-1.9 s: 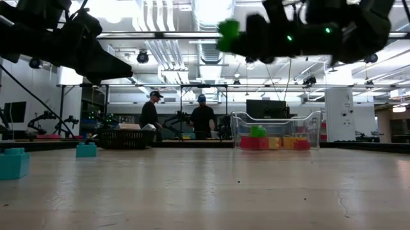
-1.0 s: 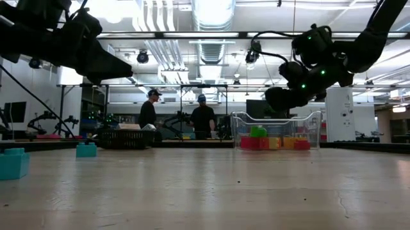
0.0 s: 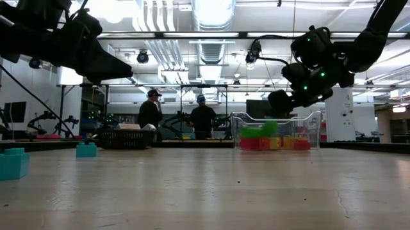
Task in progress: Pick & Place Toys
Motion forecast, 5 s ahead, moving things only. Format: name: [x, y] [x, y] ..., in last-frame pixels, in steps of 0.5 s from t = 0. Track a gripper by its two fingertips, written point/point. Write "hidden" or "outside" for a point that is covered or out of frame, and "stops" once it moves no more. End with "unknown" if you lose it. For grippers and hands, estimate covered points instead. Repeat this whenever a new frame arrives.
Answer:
green toy block: [269, 128] [272, 134] stops
teal toy block: [86, 150] [86, 150] [86, 150] [86, 150] [81, 150] [80, 150] [79, 150] [79, 150] [81, 150] [106, 134] [159, 100]
robot's left gripper: [132, 74]/[130, 69] [132, 74]/[130, 69] [107, 106]/[106, 103] [100, 130]/[100, 128] [93, 143]/[93, 144] [88, 140]/[82, 143] [88, 133]/[76, 137] [88, 142]/[78, 148] [82, 150]/[77, 154] [101, 141]/[99, 143] [166, 77]/[165, 72]
robot's right gripper: [277, 111]/[291, 106] [260, 101]/[272, 102] [241, 73]/[243, 82] [244, 70]/[243, 80] [245, 71]/[245, 81] [245, 71]/[245, 81] [245, 71]/[245, 81] [246, 71]/[245, 81] [244, 68]/[244, 79] [244, 67]/[244, 77] [260, 7]/[252, 21]

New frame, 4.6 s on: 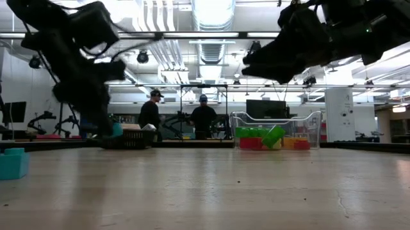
teal toy block: [113, 130] [171, 93] [203, 85] [217, 96] [232, 107] [239, 108] [241, 102] [239, 104] [243, 132] [245, 145] [245, 145]
robot's left gripper: [113, 133]/[111, 133] [171, 81]/[171, 77] [224, 93]/[228, 92] [243, 102]/[248, 101] [238, 109]/[251, 107] [235, 111]/[248, 109] [242, 99]/[253, 92] [238, 105]/[249, 100] [237, 109]/[248, 104] [228, 68]/[234, 56] [156, 53]/[152, 35]
robot's right gripper: [243, 63]/[243, 73] [265, 0]/[255, 15] outside outside outside outside outside outside outside outside/[272, 4] [227, 15]/[219, 27]

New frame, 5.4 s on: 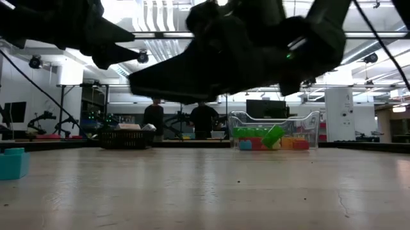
teal toy block: [12, 164] [12, 164] [12, 164] [12, 164] [12, 164] [12, 164] [13, 165] hidden [93, 48] [222, 55] [274, 68]
robot's left gripper: [140, 55]/[134, 38] [139, 56]/[134, 41] [139, 56]/[135, 41] [139, 56]/[135, 42] [139, 56]/[136, 42] [139, 57]/[135, 42] [139, 57]/[135, 43] [138, 58]/[139, 45] [137, 59]/[138, 47] stops
robot's right gripper: [132, 76]/[133, 86] [56, 117]/[65, 124] [4, 160]/[27, 159] outside/[15, 143] outside/[14, 150] outside outside/[1, 186] outside [85, 54]/[91, 59] [222, 54]/[217, 58] [272, 77]/[272, 78]

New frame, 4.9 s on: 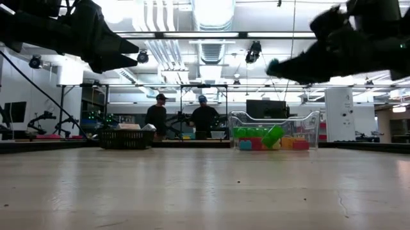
teal toy block: [274, 68] hidden hidden hidden hidden hidden [262, 132] stops
robot's left gripper: [137, 62]/[138, 50] [137, 62]/[138, 50] [137, 63]/[137, 51] [137, 63]/[137, 51] [136, 64]/[138, 52] [136, 64]/[138, 51] [135, 70]/[136, 59] [134, 55]/[121, 38] [109, 30]/[83, 7] [93, 32]/[63, 9] [92, 34]/[62, 11]
robot's right gripper: [269, 69]/[267, 71] [265, 89]/[270, 89] [265, 117]/[270, 115] [257, 115]/[274, 111] [264, 103]/[283, 103] [257, 109]/[276, 107] [252, 103]/[271, 102] [237, 94]/[251, 98] [228, 45]/[232, 56] [243, 15]/[238, 31] outside/[294, 22]

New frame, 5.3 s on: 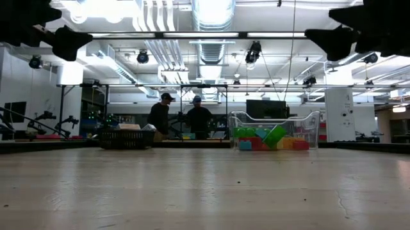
robot's left gripper: [91, 39]/[61, 18] [95, 40]/[69, 19] [103, 63]/[80, 43] [103, 76]/[87, 48] stops
robot's right gripper: [327, 12]/[305, 31] [346, 25]/[318, 41] [349, 28]/[322, 44] [347, 39]/[320, 52] [346, 48]/[318, 59] [346, 52]/[318, 62] stops

